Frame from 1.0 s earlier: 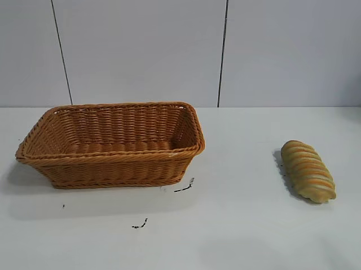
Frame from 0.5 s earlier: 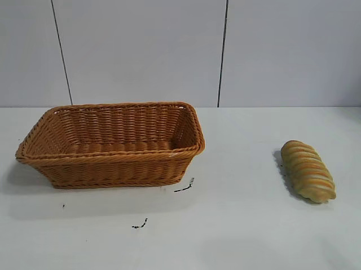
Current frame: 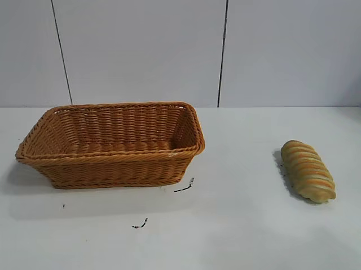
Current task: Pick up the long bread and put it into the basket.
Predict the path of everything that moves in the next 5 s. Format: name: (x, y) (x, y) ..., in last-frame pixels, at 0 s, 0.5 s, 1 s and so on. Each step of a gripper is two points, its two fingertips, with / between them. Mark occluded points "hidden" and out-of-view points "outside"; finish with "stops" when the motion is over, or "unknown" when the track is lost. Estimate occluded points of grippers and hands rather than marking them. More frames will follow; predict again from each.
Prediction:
long ridged bread: (308, 171) (308, 171) (308, 171) (308, 171) (308, 171) (308, 171) (308, 171) (309, 170) (312, 150) (290, 59) (186, 47)
black robot gripper: outside outside (324, 118)/(360, 116) (313, 129)/(360, 128) (307, 131)/(359, 130) (290, 145)/(347, 144) (279, 169)/(333, 169) (282, 175)/(329, 172) (301, 153)/(322, 144) (281, 64)/(301, 54) (178, 52)/(194, 41)

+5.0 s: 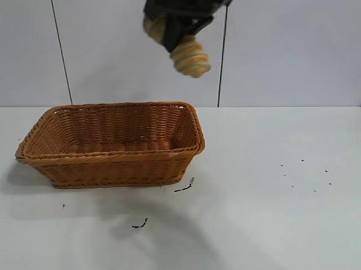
long ridged bread: (177, 46) (119, 99) (110, 121) (100, 137) (104, 141) stops
black robot gripper: (170, 52)/(185, 40) (116, 111)/(127, 101) (105, 133)/(117, 122) (100, 122)/(125, 113) (106, 72)/(150, 69) (191, 54)/(237, 54) (264, 56)/(310, 57) (286, 63)/(334, 64) (324, 49)/(360, 51) outside outside

